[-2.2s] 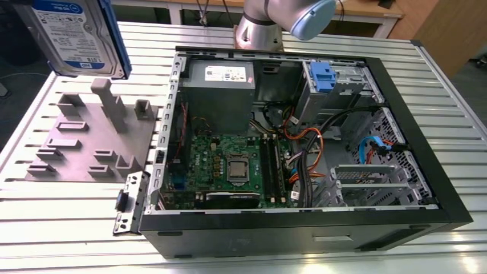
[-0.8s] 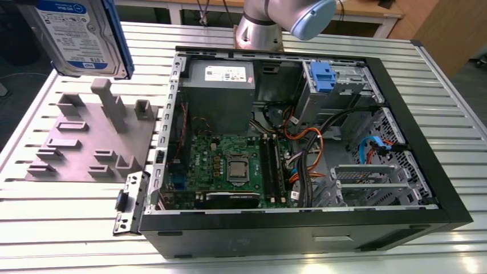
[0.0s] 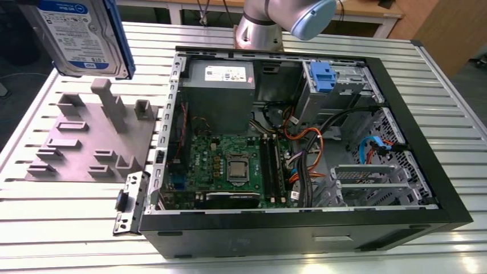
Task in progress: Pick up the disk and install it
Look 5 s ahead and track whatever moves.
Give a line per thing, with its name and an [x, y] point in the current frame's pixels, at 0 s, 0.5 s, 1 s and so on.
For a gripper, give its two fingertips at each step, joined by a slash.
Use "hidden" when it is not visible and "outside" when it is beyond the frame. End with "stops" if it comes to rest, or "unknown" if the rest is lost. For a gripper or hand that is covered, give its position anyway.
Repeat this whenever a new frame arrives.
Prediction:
hard disk in blue caddy: [78, 33] [79, 33] [80, 33] [81, 33] [83, 33] [86, 33] [87, 33] [89, 34] [90, 34] stops
gripper: outside/[31, 3] outside/[32, 3] outside/[34, 3] outside/[35, 3] outside/[38, 3] outside/[40, 3] outside/[42, 3] outside/[45, 4] outside/[48, 4] stops

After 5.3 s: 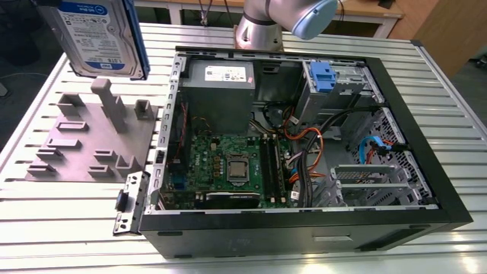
hard disk in blue caddy: [95, 34] [96, 34] [98, 34] [99, 34] [101, 34] [102, 34] [102, 34] stops
gripper: outside/[52, 4] outside/[53, 4] outside/[54, 4] outside/[54, 4] outside/[56, 4] outside/[59, 5] outside/[60, 5] outside/[61, 5] stops

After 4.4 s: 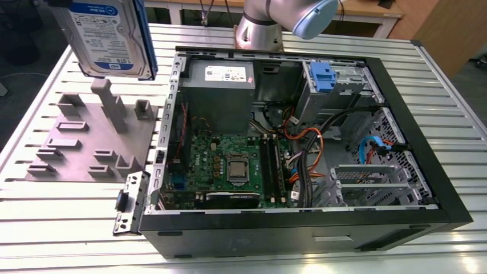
hard disk in blue caddy: [105, 34] [106, 34] [107, 35] [107, 35] [108, 35] [109, 35] [110, 35] [112, 35] [113, 35] [115, 35] [118, 35]
gripper: outside/[63, 5] outside/[63, 5] outside/[65, 5] outside/[66, 5] outside/[67, 5] outside/[68, 5] outside/[69, 5] outside/[70, 5] outside/[72, 5] outside/[75, 6] outside/[78, 6]

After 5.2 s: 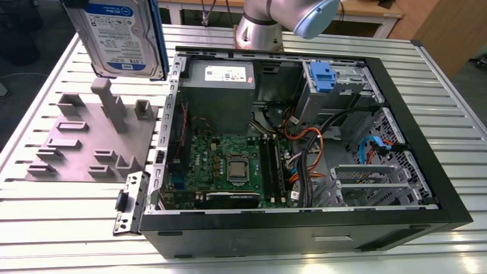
hard disk in blue caddy: [119, 35] [121, 35] [123, 35] [125, 35] [128, 35] [130, 36] [132, 36] [135, 36] [137, 36] [139, 36] [142, 36]
gripper: outside/[79, 6] outside/[81, 6] outside/[83, 6] outside/[86, 6] outside/[88, 6] outside/[91, 7] outside/[94, 7] outside/[95, 7] outside/[95, 7] outside/[96, 7] outside/[104, 8]

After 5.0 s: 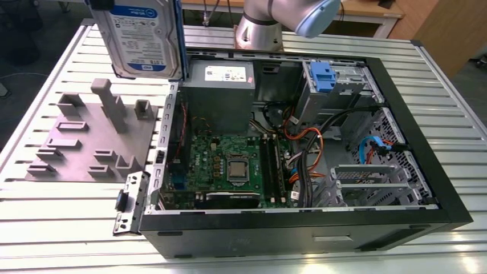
hard disk in blue caddy: [142, 36] [146, 37] [150, 38] [154, 40] [159, 40] [164, 41] [169, 41] [174, 41] [180, 41] [187, 42] [194, 42]
gripper: outside/[104, 8] outside/[114, 8] [120, 1]/[113, 12] [124, 3]/[117, 13] [134, 3]/[128, 14] [144, 4]/[138, 14] [149, 4]/[144, 15] [150, 4]/[144, 15] [152, 5]/[146, 15] [159, 5]/[154, 16] [167, 6]/[163, 16]

